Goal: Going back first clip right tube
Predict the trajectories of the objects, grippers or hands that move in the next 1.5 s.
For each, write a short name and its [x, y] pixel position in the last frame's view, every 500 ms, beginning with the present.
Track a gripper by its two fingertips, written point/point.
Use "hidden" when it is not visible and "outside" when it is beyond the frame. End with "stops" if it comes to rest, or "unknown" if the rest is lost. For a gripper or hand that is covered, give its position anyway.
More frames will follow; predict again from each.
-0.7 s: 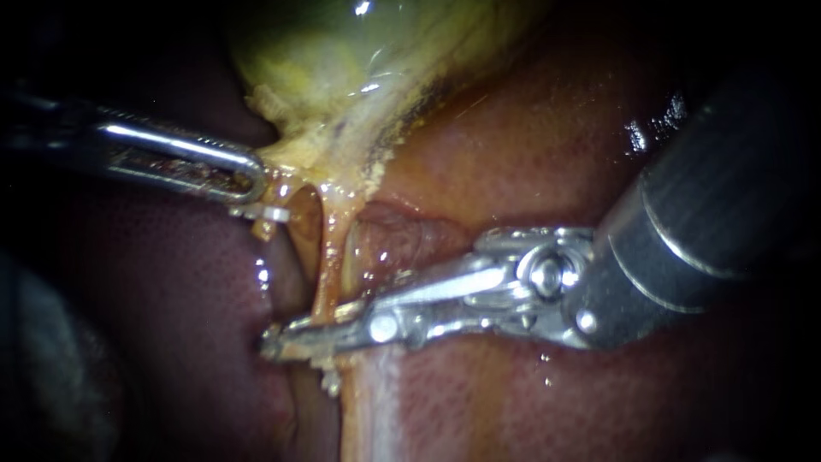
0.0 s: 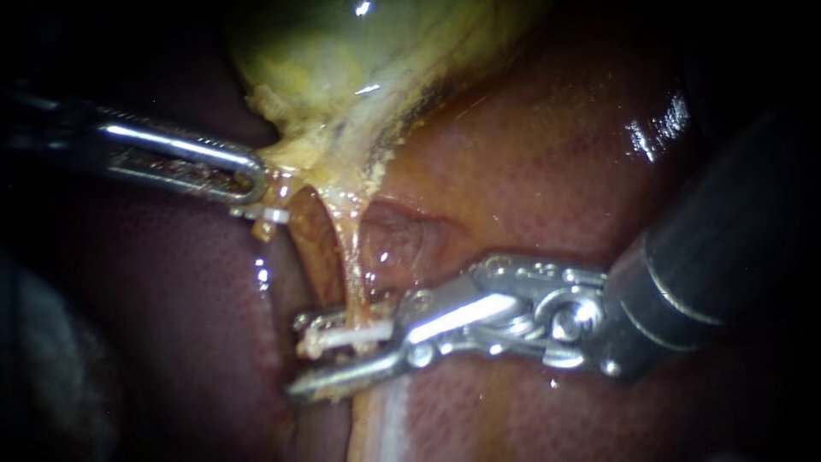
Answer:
white surgical clip: [346, 338] [364, 325] stops
right gripper: [298, 320]/[289, 391] [358, 279]/[358, 361] [456, 240]/[460, 328] [491, 219]/[494, 311]

